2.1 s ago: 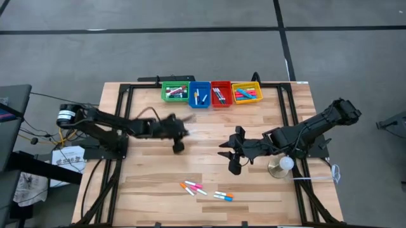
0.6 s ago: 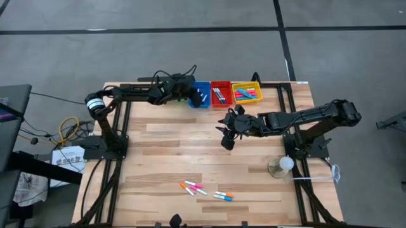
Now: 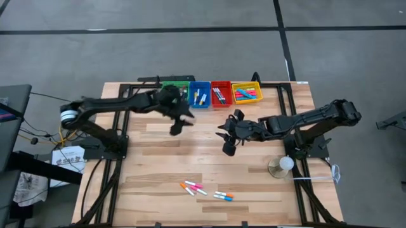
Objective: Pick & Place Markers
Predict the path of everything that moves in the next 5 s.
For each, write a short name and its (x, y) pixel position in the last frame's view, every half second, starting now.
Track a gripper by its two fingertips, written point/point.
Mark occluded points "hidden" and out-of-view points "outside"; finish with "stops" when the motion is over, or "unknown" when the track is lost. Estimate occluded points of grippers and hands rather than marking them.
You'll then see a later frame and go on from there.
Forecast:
white marker with orange cap: (187, 189) (187, 189) (187, 189) (187, 189) (187, 189) (187, 189) (187, 188) (186, 190) (191, 180) (195, 158) (195, 127)
robot's left gripper: (194, 118)/(193, 125) (179, 153)/(175, 159) (179, 163)/(176, 169) (181, 176)/(177, 181) (185, 182)/(182, 188) (186, 187)/(183, 192) (186, 187)/(183, 192) (184, 189)/(184, 191) (190, 183)/(189, 185) (194, 159)/(194, 161) (196, 122)/(197, 123)
robot's right gripper: (216, 133)/(218, 128) (216, 140)/(218, 135) (218, 155)/(219, 150) (227, 178)/(226, 172) (229, 180)/(228, 175) (230, 181)/(228, 175) (229, 181)/(228, 175) (229, 181)/(228, 175) (230, 182)/(229, 176) (226, 173)/(226, 168) (218, 149)/(219, 144)

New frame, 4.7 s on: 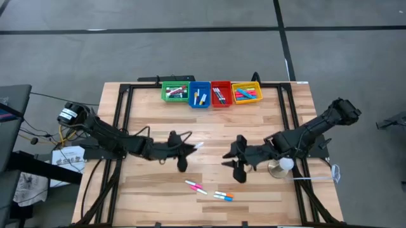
white marker with orange cap: (196, 147) (194, 114) (193, 87) (198, 87) (199, 87) (200, 92) (201, 97) stops
robot's left gripper: (196, 147)/(197, 149) (193, 107)/(194, 108) (194, 88)/(195, 89) (197, 89)/(198, 89) (197, 88)/(200, 88) (203, 101)/(204, 105) (196, 145)/(195, 150) (194, 163)/(193, 168) (191, 179)/(190, 184) stops
robot's right gripper: (222, 164)/(223, 159) (216, 140)/(218, 135) (216, 125)/(219, 121) (217, 123)/(219, 119) (217, 123)/(219, 119) (217, 125)/(219, 121) (217, 143)/(218, 138) (222, 164)/(222, 158) (226, 171)/(225, 165) stops

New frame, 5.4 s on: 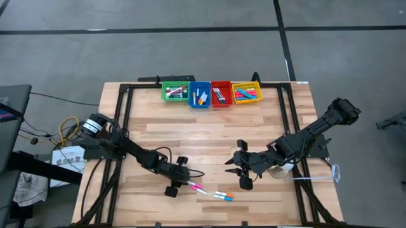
white marker with pink cap: (193, 184) (194, 185) (195, 179) (201, 148) (197, 105) (195, 87) (198, 88) (199, 99) stops
robot's left gripper: (189, 180)/(187, 185) (188, 182)/(187, 184) (188, 180)/(188, 181) (197, 149)/(198, 150) (196, 109)/(197, 110) (193, 91)/(194, 92) (196, 90)/(197, 91) (196, 90)/(198, 91) (201, 99)/(203, 101) (203, 124)/(203, 128) (199, 159)/(198, 164)
robot's right gripper: (226, 171)/(225, 165) (225, 171)/(225, 165) (225, 171)/(225, 165) (225, 171)/(225, 165) (219, 152)/(220, 146) (216, 128)/(218, 124) (217, 120)/(219, 116) (217, 119)/(220, 115) (217, 124)/(219, 120) (217, 146)/(218, 141) (224, 170)/(223, 165)

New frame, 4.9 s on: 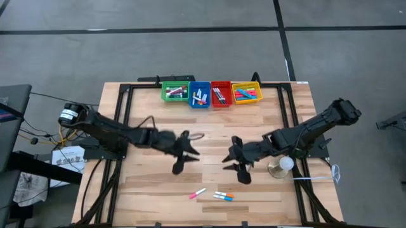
white marker with pink cap: (197, 193) (197, 193) (197, 193) (197, 193) (197, 193) (197, 193) (197, 192) (194, 174) (188, 135) (194, 114) (200, 93)
robot's left gripper: (200, 155)/(199, 160) (194, 173)/(194, 178) (193, 183)/(193, 188) (194, 180)/(194, 185) (193, 182)/(193, 190) (201, 189)/(201, 197) (198, 188)/(199, 194) (196, 181)/(196, 182) (194, 133)/(195, 134) (196, 93)/(198, 94) (200, 89)/(202, 89)
robot's right gripper: (223, 168)/(222, 162) (227, 174)/(226, 169) (230, 181)/(230, 175) (226, 179)/(226, 173) (218, 193)/(218, 187) (218, 195)/(218, 189) (219, 195)/(219, 190) (217, 193)/(217, 188) (211, 186)/(211, 180) (212, 151)/(213, 146) (213, 133)/(215, 128)

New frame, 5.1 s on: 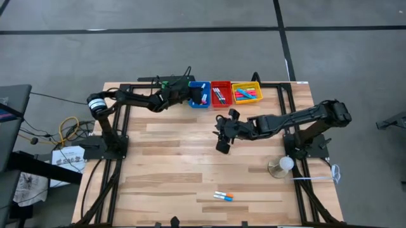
white marker with orange cap: (224, 194) (224, 194) (224, 194) (224, 194) (224, 194) (224, 194) (223, 193) (222, 193) (226, 186) (243, 163) (244, 163)
robot's left gripper: (201, 88)/(202, 89) (204, 94)/(206, 97) (193, 140)/(194, 145) (192, 170)/(192, 176) (193, 175)/(194, 180) stops
robot's right gripper: (213, 132)/(215, 127) (215, 141)/(216, 136) (222, 165)/(222, 159) (221, 187)/(222, 181) (223, 199)/(223, 193) (223, 197)/(223, 192) (223, 197)/(223, 192) (222, 198)/(222, 192) (221, 193)/(221, 188) stops

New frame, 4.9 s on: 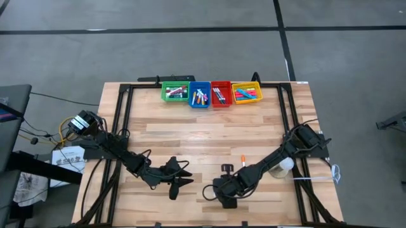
white marker with blue cap: hidden (219, 188) hidden hidden (211, 182) hidden (201, 174) hidden (199, 137) (199, 121) (199, 100)
robot's left gripper: (193, 176)/(193, 181) (192, 179)/(192, 184) (189, 183)/(189, 188) (189, 183)/(189, 188) (189, 182)/(190, 188) (190, 181)/(190, 186) (191, 176)/(191, 181) (192, 173)/(192, 179) (187, 171)/(188, 177) (175, 136)/(176, 142) (176, 127)/(177, 131)
robot's right gripper: (221, 190)/(221, 185) (220, 189)/(218, 185) (217, 186)/(214, 182) (218, 183)/(215, 180) (219, 182)/(217, 179) (218, 179)/(218, 178) (210, 173)/(210, 173) (206, 174)/(205, 173) (211, 147)/(211, 146) (200, 103)/(201, 102) (202, 97)/(203, 97)

